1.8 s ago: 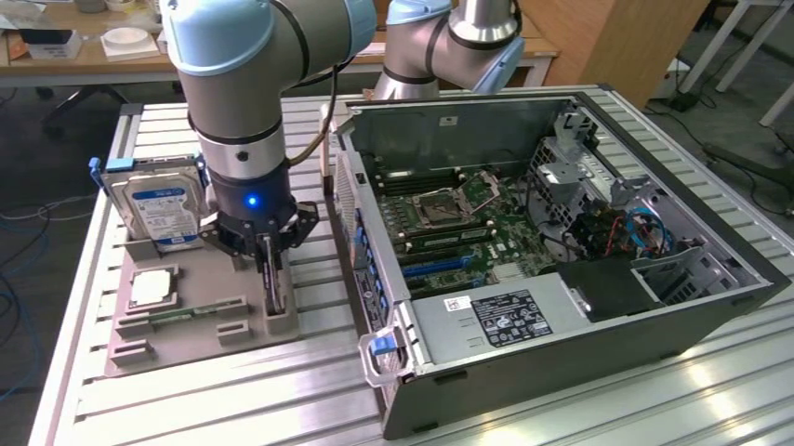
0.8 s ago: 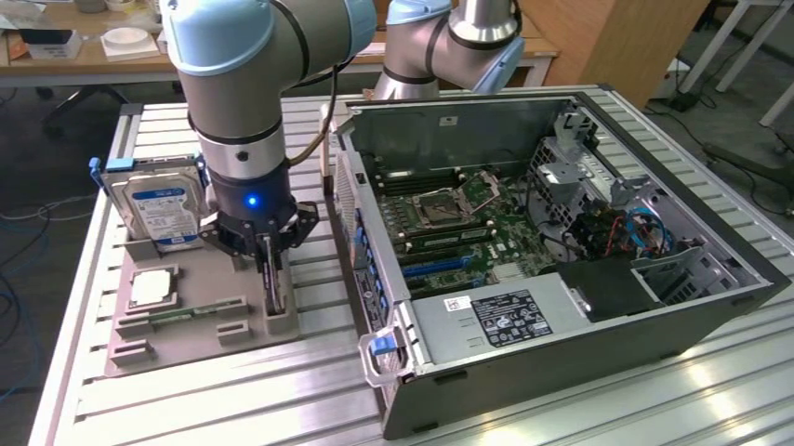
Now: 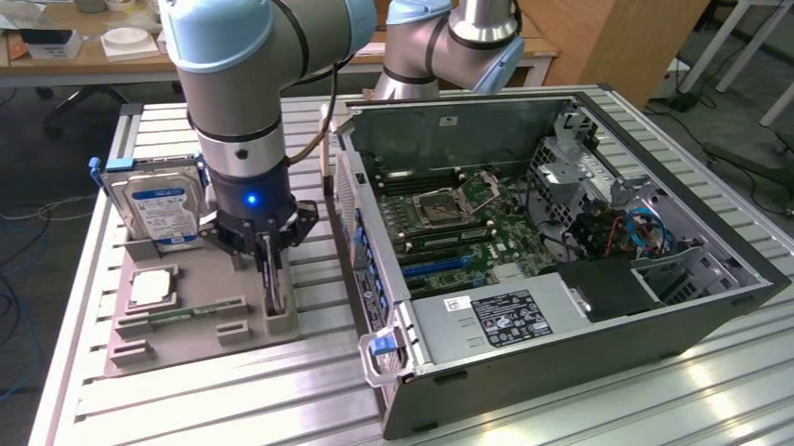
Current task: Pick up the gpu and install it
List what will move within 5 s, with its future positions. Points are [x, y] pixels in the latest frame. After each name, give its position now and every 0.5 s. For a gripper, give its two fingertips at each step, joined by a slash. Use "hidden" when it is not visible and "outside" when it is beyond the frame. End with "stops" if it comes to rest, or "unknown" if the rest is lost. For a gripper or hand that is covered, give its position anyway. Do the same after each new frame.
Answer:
graphics card: [272, 273] [271, 270] [270, 268] [269, 265] [268, 263] [267, 260] [266, 257] [265, 253] [264, 249] [263, 245] [262, 241]
gripper: [277, 263]/[263, 265] [277, 261]/[263, 263] [276, 259]/[262, 261] [276, 256]/[262, 258] [275, 253]/[261, 255] [275, 251]/[260, 253] [274, 247]/[260, 249] [273, 244]/[259, 246] [273, 240]/[258, 242] [272, 237]/[257, 239] [271, 233]/[256, 235]

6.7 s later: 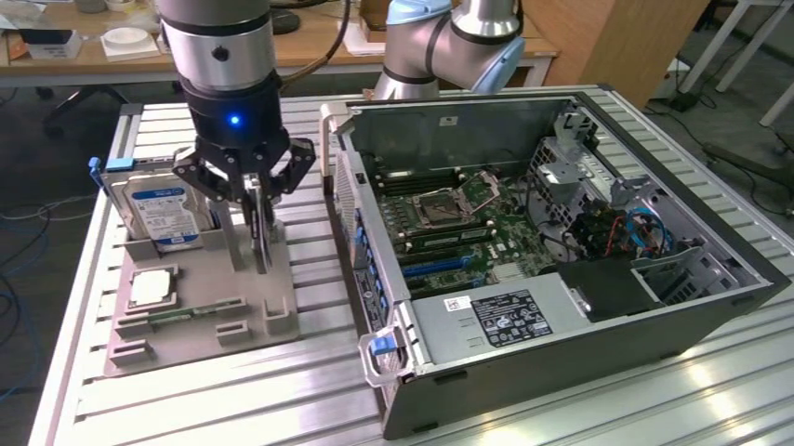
graphics card: [258, 225] [257, 220] [256, 215] [256, 210] [254, 205] [253, 199] [252, 194] [251, 189] [250, 183] [250, 178] [249, 172]
gripper: [268, 219]/[253, 221] [268, 215]/[252, 217] [267, 210]/[251, 212] [266, 206]/[250, 208] [265, 202]/[249, 204] [265, 198]/[248, 199] [264, 193]/[247, 195] [263, 188]/[245, 190] [262, 183]/[244, 184] [261, 178]/[243, 180] [260, 173]/[242, 175]

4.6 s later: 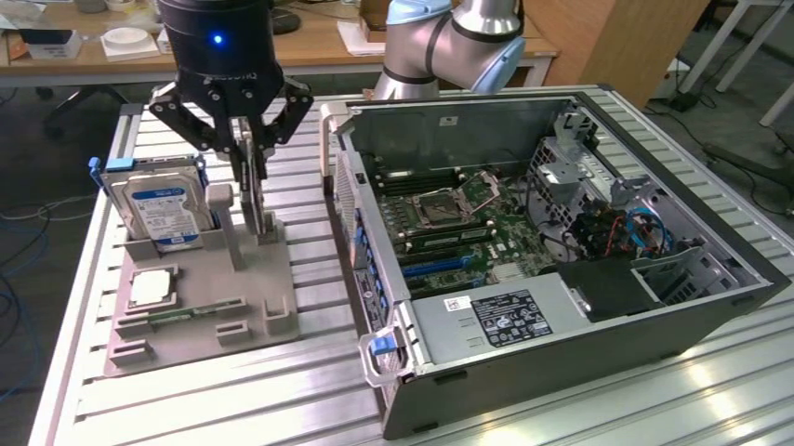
graphics card: [249, 177] [248, 171] [247, 166] [247, 162] [247, 160] [246, 159] [246, 157] [248, 155] [251, 152] [253, 150] [258, 148]
gripper: [261, 177]/[243, 179] [260, 172]/[242, 174] [259, 167]/[240, 169] [258, 164]/[240, 166] [258, 163]/[239, 165] [258, 165]/[239, 166] [257, 161]/[239, 163] [256, 157]/[238, 158] [256, 156]/[237, 157] [260, 155]/[242, 157] [270, 154]/[251, 156]

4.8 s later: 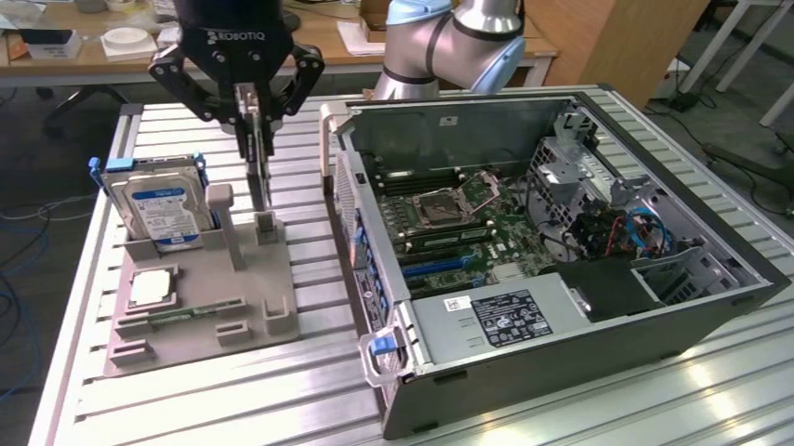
graphics card: [254, 149] [264, 148] [273, 147] [282, 146] [292, 146] [302, 144] [313, 144] [323, 144] [333, 143] [343, 142] [352, 141]
gripper: [267, 154]/[248, 156] [274, 154]/[256, 155] [283, 153]/[265, 154] [291, 152]/[273, 154] [300, 151]/[282, 153] [309, 150]/[291, 152] [319, 150]/[302, 151] [328, 149]/[311, 150] [337, 148]/[320, 149] [346, 147]/[329, 148] [354, 146]/[337, 148]

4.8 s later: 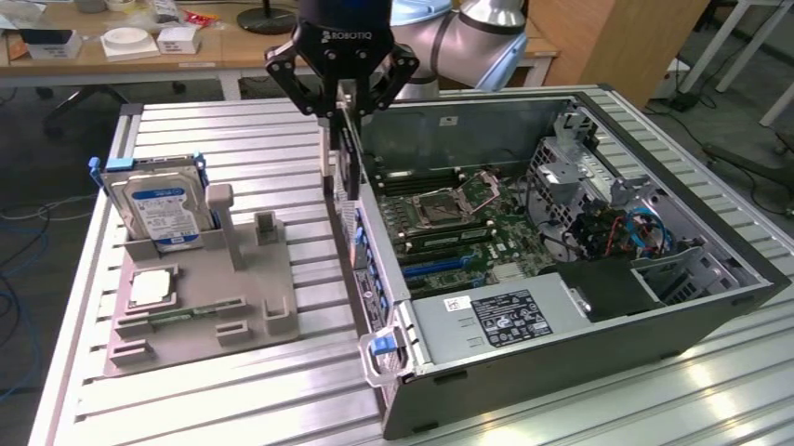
graphics card: [349, 141] [358, 140] [367, 140] [377, 139] [386, 139] [396, 138] [406, 137] [417, 136] [427, 135] [437, 135] [447, 134]
gripper: [351, 147]/[334, 148] [359, 146]/[342, 147] [367, 145]/[351, 147] [375, 145]/[359, 146] [384, 144]/[368, 145] [395, 143]/[379, 144] [405, 142]/[390, 143] [415, 141]/[399, 142] [424, 140]/[409, 141] [433, 139]/[418, 141] [442, 139]/[427, 140]

